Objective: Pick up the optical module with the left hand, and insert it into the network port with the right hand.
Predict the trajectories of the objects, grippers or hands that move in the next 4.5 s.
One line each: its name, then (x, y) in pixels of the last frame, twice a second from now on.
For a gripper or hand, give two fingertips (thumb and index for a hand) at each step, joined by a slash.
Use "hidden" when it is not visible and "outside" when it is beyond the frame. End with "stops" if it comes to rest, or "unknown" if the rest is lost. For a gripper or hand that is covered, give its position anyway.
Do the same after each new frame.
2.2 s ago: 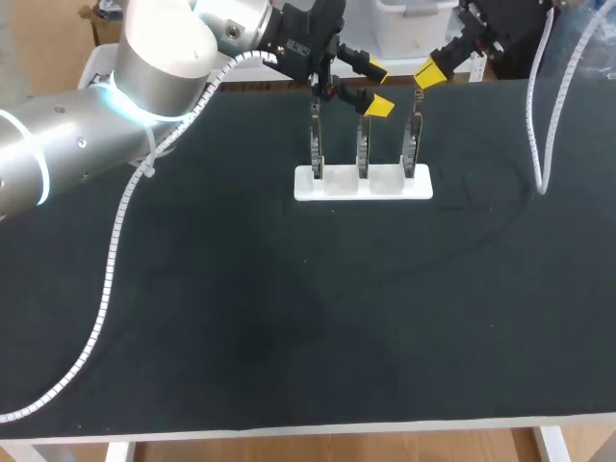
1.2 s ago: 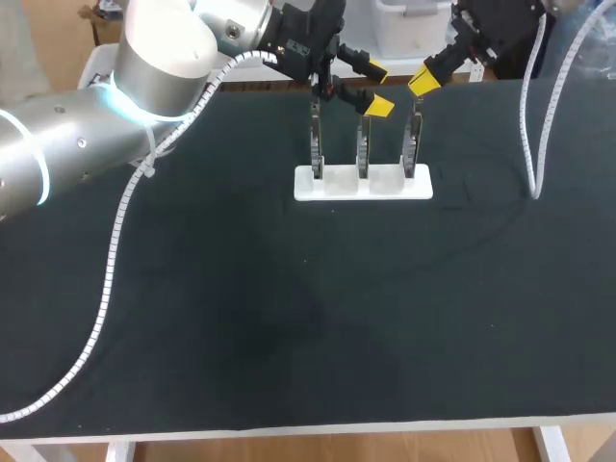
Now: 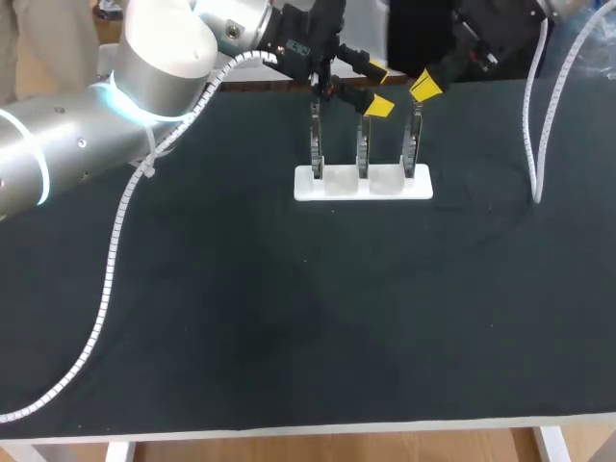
human hand: outside (34, 52)/(23, 61) (112, 67)/(100, 80) outside outside outside outside outside outside outside
robot's right gripper: (414, 95)/(414, 95) (416, 98)/(415, 98) (415, 100)/(415, 100) (415, 101)/(415, 101) (415, 103)/(415, 103) (415, 101)/(415, 101) (418, 80)/(415, 75) (423, 72)/(412, 47) (431, 77)/(418, 50) (431, 79)/(419, 51)

